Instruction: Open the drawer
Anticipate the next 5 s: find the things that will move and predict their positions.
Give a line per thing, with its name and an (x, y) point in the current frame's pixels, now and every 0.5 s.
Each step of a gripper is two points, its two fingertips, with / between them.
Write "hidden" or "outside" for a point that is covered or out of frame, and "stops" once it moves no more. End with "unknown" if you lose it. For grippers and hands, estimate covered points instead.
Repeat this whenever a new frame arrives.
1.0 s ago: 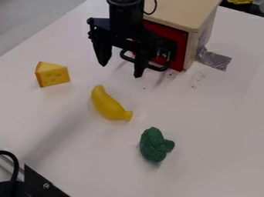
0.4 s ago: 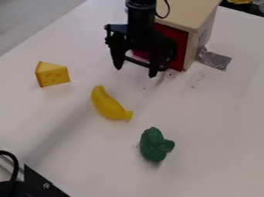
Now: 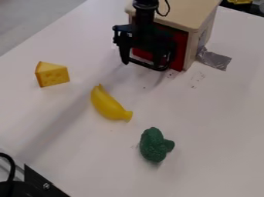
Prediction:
red drawer with black handle: (157, 45) (157, 45) (156, 46) (155, 48) (154, 50) (153, 52) (153, 53) (151, 55) (150, 58) (148, 61) (147, 63)
yellow toy banana: (109, 105) (109, 105) (109, 105) (109, 105) (109, 105) (109, 105) (109, 105) (109, 105) (106, 105) (104, 109) (104, 115)
black robot gripper: (126, 64)/(156, 68) (117, 67)/(144, 64) (115, 71)/(137, 68) (114, 76)/(132, 74) (112, 82)/(128, 79) (110, 87)/(124, 84) (108, 89)/(123, 87) (105, 93)/(119, 90) (101, 97)/(115, 94) (97, 102)/(112, 99) (94, 107)/(117, 105)

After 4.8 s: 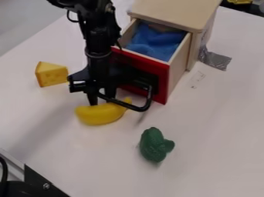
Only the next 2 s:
black robot gripper: (94, 106)/(110, 103) (94, 102)/(124, 100) (93, 69)/(128, 66) (91, 67)/(127, 70) (96, 79)/(132, 88)

